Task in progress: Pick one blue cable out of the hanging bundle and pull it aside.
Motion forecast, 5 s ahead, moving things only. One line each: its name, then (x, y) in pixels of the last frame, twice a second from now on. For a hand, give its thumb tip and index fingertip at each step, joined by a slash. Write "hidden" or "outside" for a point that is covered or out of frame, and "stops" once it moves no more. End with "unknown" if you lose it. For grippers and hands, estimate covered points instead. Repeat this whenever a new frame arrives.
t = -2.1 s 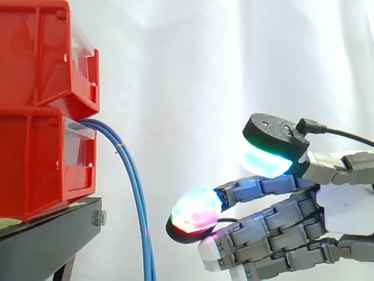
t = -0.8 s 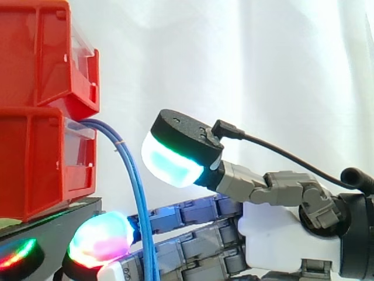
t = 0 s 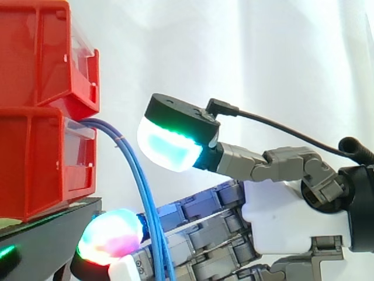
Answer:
blue cable: (146, 186) (157, 184) (163, 183) (170, 179) (175, 175) (176, 166) (189, 155) (191, 155) (191, 159) (182, 164) (174, 169)
blue cable with yellow tie: (142, 185) (153, 184) (160, 182) (167, 179) (172, 175) (171, 166) (180, 157) (187, 157) (188, 159) (178, 165) (171, 169)
blue cable: (141, 187) (151, 186) (160, 184) (167, 181) (172, 177) (172, 168) (185, 159) (189, 158) (188, 161) (179, 167) (172, 171)
five-fingered robot hand: (142, 139)/(84, 232) (144, 119)/(97, 205) (150, 129)/(115, 202) (150, 128)/(119, 188) (149, 124)/(121, 173) (146, 109)/(115, 149) (151, 96)/(120, 130) (159, 106)/(124, 129) (158, 101)/(125, 133) (152, 106)/(119, 147) (145, 117)/(112, 154)

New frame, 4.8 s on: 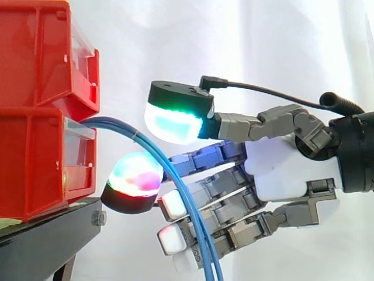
blue cable: (174, 172) (174, 164) (179, 156) (183, 150) (186, 150) (189, 151) (195, 152) (194, 154) (193, 157) (196, 155) (203, 153)
blue cable with yellow tie: (172, 173) (170, 164) (175, 157) (177, 154) (181, 153) (185, 154) (183, 156) (182, 159) (183, 161) (185, 159) (185, 158)
blue cable: (172, 174) (171, 166) (176, 158) (180, 154) (184, 154) (185, 156) (187, 156) (188, 158) (188, 160) (189, 158) (189, 157)
five-fingered robot hand: (149, 124)/(116, 164) (140, 108)/(107, 139) (138, 101)/(110, 126) (140, 92)/(114, 120) (143, 93)/(120, 121) (145, 99)/(124, 123) (149, 102)/(127, 121) (153, 100)/(130, 124) (156, 109)/(133, 131) (157, 113)/(135, 128) (158, 111)/(137, 125)

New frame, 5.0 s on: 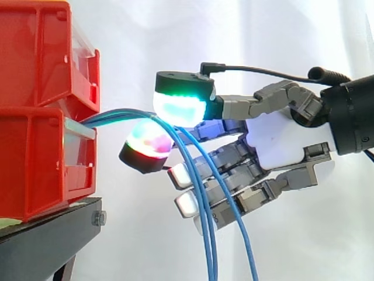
blue cable: (203, 153) (210, 147) (216, 144) (214, 144) (214, 144) (212, 142) (209, 139) (207, 138) (205, 137) (205, 139) (209, 144)
blue cable with yellow tie: (185, 158) (195, 155) (199, 154) (195, 154) (187, 161) (170, 169) (153, 177) (143, 181) stops
blue cable: (189, 157) (201, 151) (206, 150) (205, 149) (209, 148) (208, 146) (206, 143) (205, 142) (202, 141) (202, 143) (204, 148)
five-fingered robot hand: (158, 111)/(137, 125) (166, 104)/(149, 124) (171, 109)/(155, 123) (171, 103)/(155, 123) (171, 107)/(157, 123) (170, 106)/(157, 120) (170, 102)/(157, 117) (171, 100)/(157, 115) (171, 102)/(155, 113) (172, 105)/(155, 115) (177, 115)/(160, 124)

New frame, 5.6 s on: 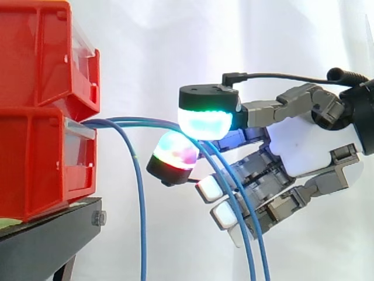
blue cable: (214, 150) (217, 148) (219, 145) (218, 145) (216, 146) (216, 146) (217, 148) (218, 149) (218, 148) (219, 146) (219, 144)
blue cable: (206, 155) (209, 153) (212, 150) (212, 149) (212, 150) (212, 150) (212, 152) (212, 152) (212, 151) (213, 150) (210, 152)
five-fingered robot hand: (183, 127)/(165, 134) (187, 125)/(168, 133) (188, 121)/(169, 130) (188, 116)/(170, 132) (187, 119)/(170, 136) (184, 115)/(170, 135) (188, 114)/(172, 138) (189, 121)/(172, 138) (190, 126)/(173, 136) (192, 124)/(174, 131) (191, 116)/(175, 131)

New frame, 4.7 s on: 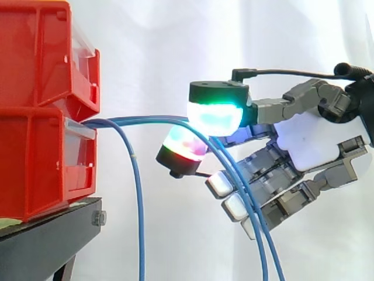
blue cable: (220, 146) (219, 142) (222, 142) (224, 144) (228, 144) (235, 148) (238, 157) (239, 160) (240, 161) (242, 161) (226, 176)
blue cable: (213, 149) (209, 155) (193, 161) (142, 185) (150, 185) stops
five-fingered robot hand: (193, 122)/(175, 127) (190, 112)/(175, 133) (190, 117)/(177, 133) (193, 121)/(180, 134) (199, 123)/(185, 135) (219, 133)/(196, 143) (234, 148)/(209, 156) (233, 151)/(215, 163) (234, 151)/(218, 164) (235, 151)/(221, 166) (231, 172)/(218, 187)

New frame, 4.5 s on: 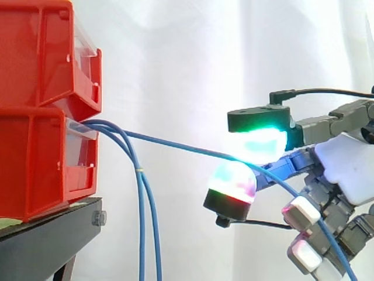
blue cable: (242, 161) (226, 176) (216, 185) (216, 187) stops
five-fingered robot hand: (235, 151)/(221, 166) (231, 172)/(218, 187) (230, 186)/(216, 200) (230, 188)/(217, 201) stops

